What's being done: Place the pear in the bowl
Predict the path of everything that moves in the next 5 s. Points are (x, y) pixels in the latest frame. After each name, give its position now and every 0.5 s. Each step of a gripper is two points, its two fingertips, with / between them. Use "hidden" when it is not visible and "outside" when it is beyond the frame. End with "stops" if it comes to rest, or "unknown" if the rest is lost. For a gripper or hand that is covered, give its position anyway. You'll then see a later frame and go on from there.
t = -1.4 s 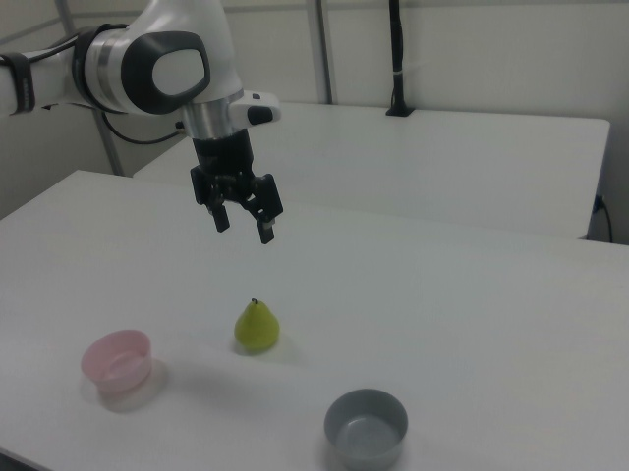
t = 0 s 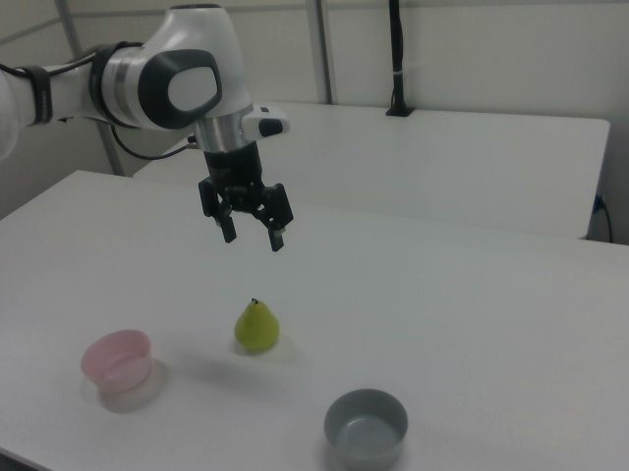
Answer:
green pear: (257, 328) (254, 328) (252, 329) (258, 319) (266, 303) (215, 283) (163, 263) (112, 242) (101, 283) (103, 315) (110, 343)
gripper: (278, 248)/(234, 241) (285, 287)/(241, 285) (272, 326)/(228, 328) (279, 335)/(239, 339) (288, 310)/(248, 313) (286, 252)/(244, 256) (213, 243)/(171, 248) (136, 247)/(92, 254) (122, 287)/(77, 295) (127, 329)/(83, 337) (133, 348)/(90, 356)

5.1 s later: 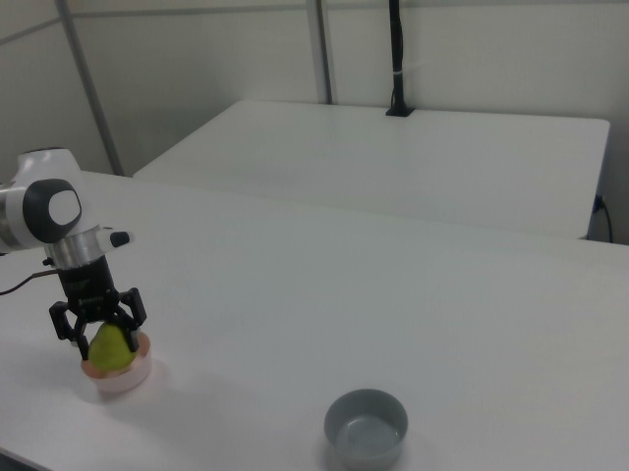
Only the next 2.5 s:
green pear: (111, 348) (118, 357) stops
gripper: (134, 350)/(91, 358) (137, 348)/(89, 357) (140, 314)/(91, 322) (172, 242)/(123, 245) (248, 245)/(203, 242) unknown

